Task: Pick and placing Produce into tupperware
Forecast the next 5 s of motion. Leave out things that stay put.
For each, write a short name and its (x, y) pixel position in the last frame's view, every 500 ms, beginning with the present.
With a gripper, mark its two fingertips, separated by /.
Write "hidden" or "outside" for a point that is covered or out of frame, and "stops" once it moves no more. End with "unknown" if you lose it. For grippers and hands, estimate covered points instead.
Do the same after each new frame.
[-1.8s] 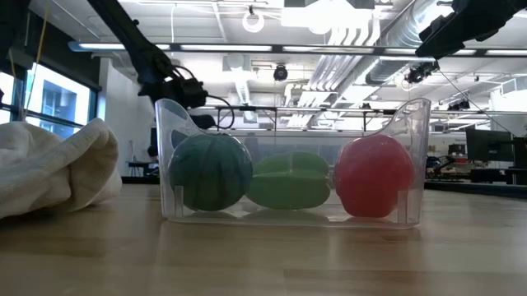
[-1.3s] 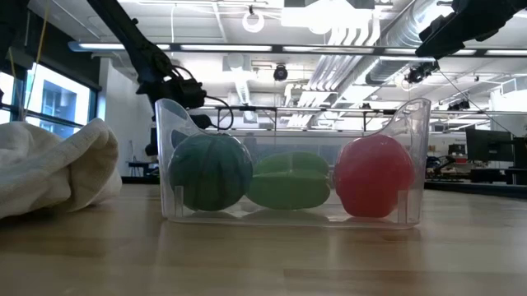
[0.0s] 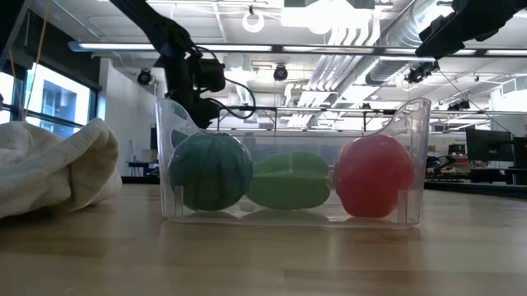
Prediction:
robot's left gripper: (185, 158)/(198, 157) (186, 167)/(199, 166) (189, 173)/(204, 173) (188, 181)/(202, 182) (189, 181)/(200, 181) (190, 181)/(200, 181) (191, 181)/(201, 181) (201, 171)/(209, 169) (239, 116)/(244, 112) (285, 39)/(283, 30) outside

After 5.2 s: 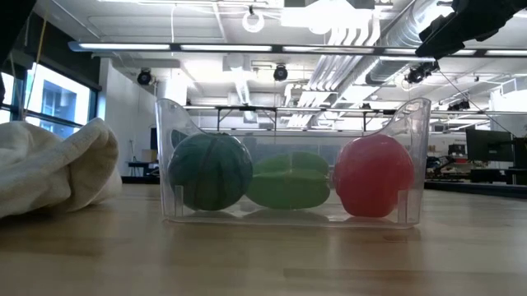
clear plastic container: (293, 169) (293, 169) (293, 169) (291, 167) (285, 165) (279, 162) (272, 163) (265, 166) (258, 169) (254, 169) (254, 169)
dark green toy watermelon: (211, 172) (211, 172) (211, 172) (210, 171) (209, 167) (209, 164) (202, 165) (196, 168) (190, 171) (184, 171) (184, 171)
light green toy starfruit: (288, 180) (288, 180) (288, 180) (284, 179) (272, 177) (260, 176) (253, 175) (249, 176) (246, 177) stops
red toy fruit: (374, 176) (374, 176) (374, 176) (370, 175) (360, 172) (350, 168) (342, 169) (333, 172) (324, 174) stops
green toy fruit with stem: hidden (330, 61) (335, 114) (328, 135) (313, 151) (298, 168) (293, 172) (292, 173) (291, 175) stops
robot's left gripper: outside (346, 79)/(326, 65) (358, 129)/(335, 117) (341, 163)/(315, 155) (324, 175)/(302, 174) (321, 179)/(299, 180) (322, 180)/(298, 181) (319, 174)/(293, 174) (312, 172)/(276, 168) (323, 120)/(294, 110) (281, 105)/(259, 99)

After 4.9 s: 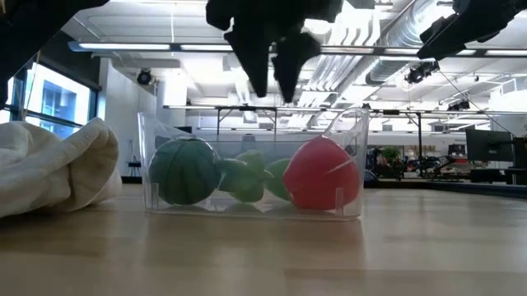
robot's left gripper: (288, 103)/(262, 99) (272, 110)/(259, 106) (260, 122)/(264, 121) (261, 143)/(262, 141) (259, 165)/(254, 165) (257, 166)/(251, 167) (260, 165)/(254, 167) (257, 173)/(250, 175) (257, 177)/(250, 179) (257, 179)/(251, 181) (255, 182)/(249, 184)

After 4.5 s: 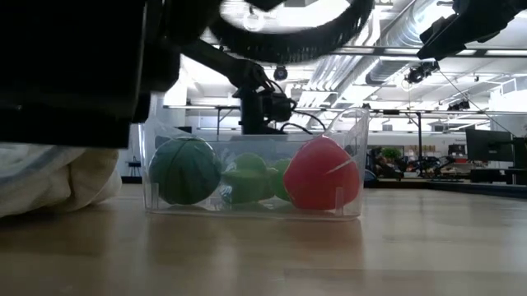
orange toy fruit: hidden hidden hidden (256, 146) (263, 96) hidden hidden hidden hidden hidden hidden
robot's left gripper: (257, 179)/(251, 181) (255, 182)/(249, 184) (252, 180)/(245, 180) (260, 161)/(253, 158) (274, 107)/(261, 99) (284, 70)/(259, 53) (285, 99)/(274, 97) (299, 103)/(292, 100) (301, 105)/(294, 103) (301, 110)/(298, 111) (281, 117)/(278, 116)

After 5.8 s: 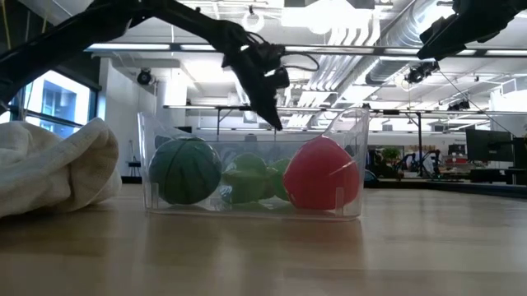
robot's left gripper: (279, 128)/(279, 128) (300, 143)/(305, 142) (291, 159)/(297, 158) (288, 174)/(294, 172) (290, 171)/(297, 169) (295, 169)/(300, 167) (288, 170)/(301, 169) (283, 171)/(297, 172) (286, 172)/(299, 172) (294, 173)/(307, 169) (314, 145)/(319, 135)

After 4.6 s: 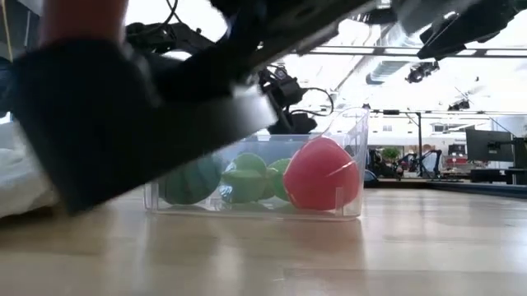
robot's left gripper: (298, 168)/(309, 164) (315, 137)/(318, 126) (327, 105)/(325, 94) (346, 40)/(341, 34) outside outside outside outside outside (252, 32)/(252, 32) (229, 43)/(229, 43)

